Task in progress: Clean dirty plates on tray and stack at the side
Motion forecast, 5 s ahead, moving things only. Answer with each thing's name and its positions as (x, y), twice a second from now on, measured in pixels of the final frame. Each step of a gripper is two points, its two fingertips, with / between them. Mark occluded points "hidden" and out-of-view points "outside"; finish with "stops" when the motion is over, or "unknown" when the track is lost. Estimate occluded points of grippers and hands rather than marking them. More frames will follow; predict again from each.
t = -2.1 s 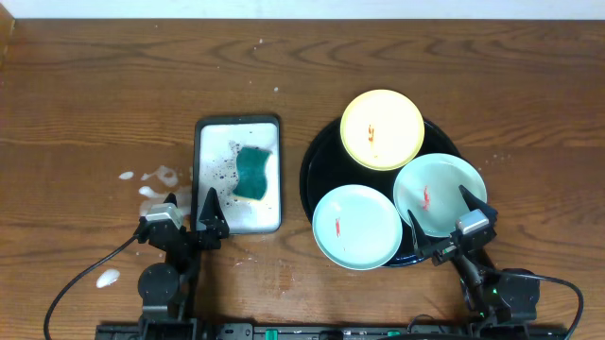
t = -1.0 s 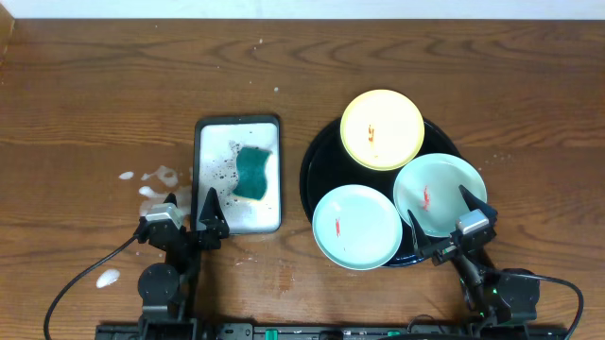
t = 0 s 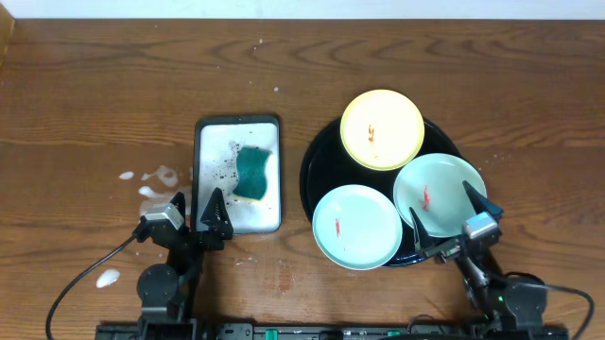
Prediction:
green and yellow sponge: (251, 173) (251, 173) (251, 175) (251, 178) (251, 180) (251, 184) (248, 190) (251, 190) (270, 180) (301, 182) (331, 198)
light green plate: (357, 227) (357, 227) (357, 227) (357, 227) (357, 227) (357, 227) (357, 227) (357, 222) (357, 211) (356, 204) (353, 205)
robot's left gripper: (183, 194)/(217, 189) (172, 186)/(210, 174) (182, 190)/(221, 175) (226, 178)/(250, 173) (249, 179)/(252, 179) (232, 180)/(253, 178) (250, 181)/(252, 181) (242, 177)/(244, 177) (258, 174)/(260, 174) (304, 168)/(307, 168) (353, 199)/(355, 198)
robot's right gripper: (411, 208)/(460, 184) (425, 182)/(478, 157) (406, 166)/(449, 160) (383, 186)/(412, 179) (373, 200)/(401, 191) (374, 200)/(402, 192) (386, 216)/(414, 214) (387, 240)/(407, 241) (390, 216)/(390, 216) (399, 205)/(399, 205) (395, 206)/(395, 206)

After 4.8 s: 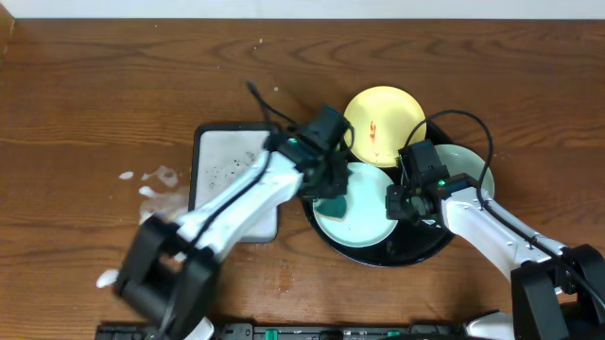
green and yellow sponge: (332, 195) (329, 204) (334, 204) (354, 201) (365, 205) (355, 197) (350, 196) (355, 213) (320, 197) (289, 177) (238, 184)
light green plate: (355, 204) (350, 206) (349, 204) (353, 200) (353, 202) (351, 201) (349, 201) (349, 206) (349, 206) (358, 209) (375, 194)
light green plate: (448, 186) (445, 188) (447, 193) (452, 197) (451, 196) (449, 199) (447, 201) stops
yellow plate: (384, 127) (382, 128) (389, 128) (399, 127) (397, 127) (398, 128) stops
robot's left gripper: (336, 190)/(338, 190) (352, 204)/(354, 203) (321, 201)/(323, 201) (366, 191)/(368, 191) (373, 204)/(375, 204) (320, 189)/(322, 189) (359, 187)/(361, 187) (362, 214)/(364, 214) (309, 194)/(311, 194) (271, 157)/(278, 156) (213, 174)/(226, 170)
robot's right gripper: (396, 206)/(396, 206) (395, 206)/(395, 206) (387, 209)/(387, 209) (395, 207)/(395, 207) (396, 207)/(396, 207) (392, 208)/(392, 208) (392, 209)/(392, 209) (393, 209)/(393, 209) (390, 212)/(390, 212) (401, 214)/(401, 214) (413, 177)/(413, 177)

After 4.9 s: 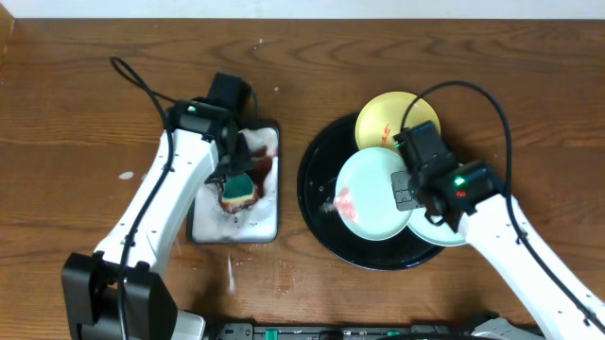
light green plate: (375, 194) (376, 194) (375, 185) (375, 183) (375, 183) (381, 188) (390, 196) (385, 206) (383, 208) (390, 200) (395, 187)
robot's left gripper: (216, 172)/(227, 169) (208, 169)/(235, 161) (194, 173)/(236, 161) stops
robot's right gripper: (415, 182)/(415, 182) (408, 172)/(408, 172) (399, 163)/(399, 163) (400, 163)/(400, 163) (400, 163)/(400, 163) (400, 163)/(400, 163) (422, 159)/(422, 159) (413, 171)/(424, 167) (418, 202)/(435, 205) (428, 204)/(428, 204) (427, 177)/(427, 177)

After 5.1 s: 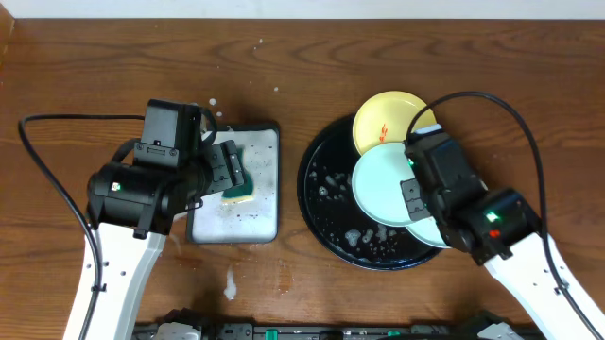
light green plate: (396, 184) (396, 183) (396, 177) (393, 172) (367, 179) (375, 174) (397, 168) (519, 143) (544, 182) stops
robot's right gripper: (426, 178)/(426, 178) (426, 185)/(447, 189) (425, 187)/(425, 187) (442, 175)/(442, 175) (403, 175)/(403, 175) (402, 169)/(402, 169) (442, 164)/(442, 164) (559, 176)/(559, 176) (571, 195)/(577, 211) (487, 174)/(511, 188) (484, 195)/(507, 204)

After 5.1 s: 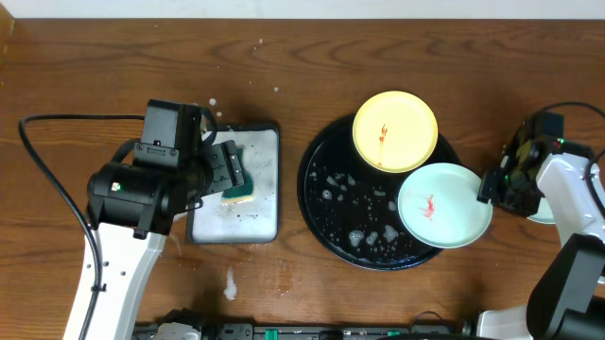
green and yellow sponge: (236, 177) (236, 177) (236, 177) (236, 177) (237, 179) (237, 184) (236, 185) (234, 186) (244, 184) (305, 176) (348, 208)
light green plate: (445, 205) (420, 200) (394, 200) (371, 218) stops
robot's left gripper: (195, 174)/(237, 161) (195, 174)/(237, 161) (195, 174)/(237, 161) (195, 172)/(238, 160) (219, 181)/(247, 173) (235, 183)/(237, 183) (216, 185)/(243, 177) (229, 181)/(231, 180) (227, 169)/(229, 169) (311, 173)/(314, 173) (360, 212)/(362, 212)
robot's right gripper: (481, 199)/(502, 208) (484, 208)/(484, 208) (422, 204)/(422, 204) (409, 209)/(425, 212) (421, 181)/(441, 180) (423, 195)/(442, 193) (423, 195)/(442, 193) (425, 196)/(441, 194) (423, 199)/(435, 200) (411, 204)/(425, 206) (408, 217)/(408, 217)

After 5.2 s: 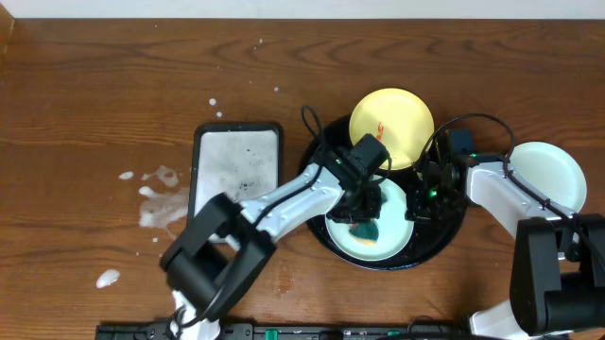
green and yellow sponge: (366, 220) (349, 216) (356, 213) (365, 214) (339, 209) (298, 179) (248, 178) (233, 189) stops
light green plate: (370, 218) (365, 214) (364, 211) (365, 210) (364, 209) (371, 205) (386, 197) (388, 191) (382, 186) (387, 183) (391, 180)
yellow plate: (391, 128) (398, 129) (405, 129) (410, 129) (411, 130) (409, 129) stops
robot's left gripper: (367, 219)/(369, 219) (334, 213)/(337, 213) (359, 197)/(361, 197) (376, 219)/(379, 219) (327, 201)/(329, 201) (311, 175)/(314, 175) (233, 169)/(237, 168) (213, 173)/(242, 165) (200, 177)/(241, 166) stops
robot's right gripper: (408, 216)/(408, 216) (405, 216)/(405, 216) (405, 217)/(405, 217) (405, 217)/(405, 217) (403, 217)/(403, 217) (413, 209)/(413, 209) (429, 199)/(429, 199) (431, 177)/(431, 177) (414, 176)/(414, 176) (422, 170)/(422, 170) (421, 170)/(421, 170)

